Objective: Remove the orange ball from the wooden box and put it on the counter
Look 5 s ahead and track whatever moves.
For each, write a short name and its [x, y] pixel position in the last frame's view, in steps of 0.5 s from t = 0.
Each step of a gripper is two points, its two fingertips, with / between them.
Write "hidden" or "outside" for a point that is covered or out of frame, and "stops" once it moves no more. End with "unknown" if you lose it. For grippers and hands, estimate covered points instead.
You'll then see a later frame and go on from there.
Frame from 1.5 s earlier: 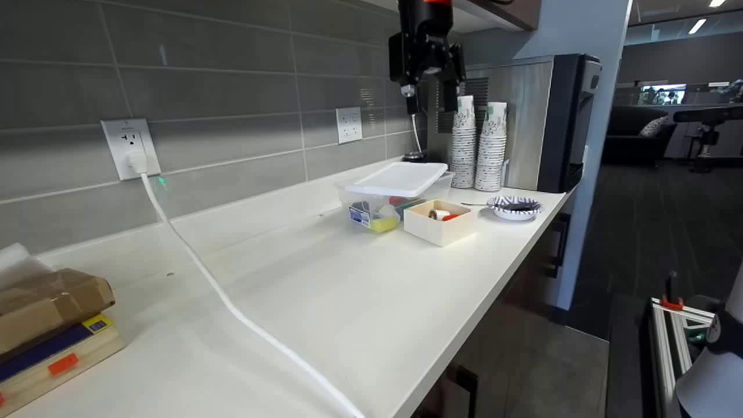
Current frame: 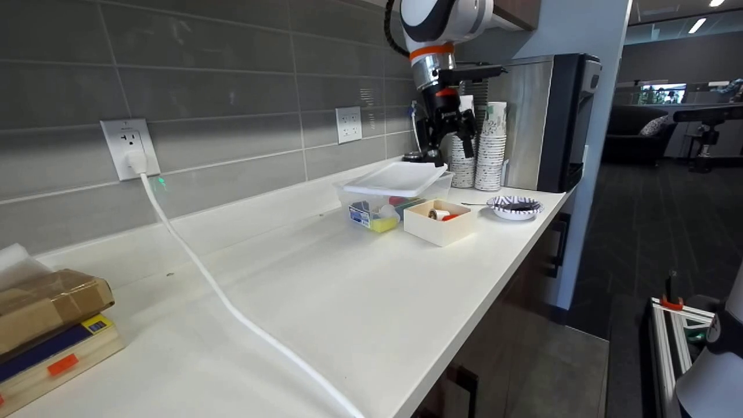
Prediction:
orange ball: [450, 222] [450, 222] [450, 222] [450, 222] [450, 222] [450, 220] [449, 214] [449, 207] [447, 195] [434, 196] [412, 218]
white plastic lid: [398, 179] [398, 179] [398, 179] [400, 173] [412, 176] [422, 179] [425, 178] stops
gripper: [470, 157]/[442, 167] [463, 179]/[437, 187] [457, 198]/[431, 204] [457, 207]/[431, 214] [459, 210]/[433, 217] [460, 217]/[434, 224] [456, 223]/[444, 226] [454, 221]/[444, 223] [451, 195]/[441, 197] [439, 194]/[428, 195] [415, 216]/[405, 219]

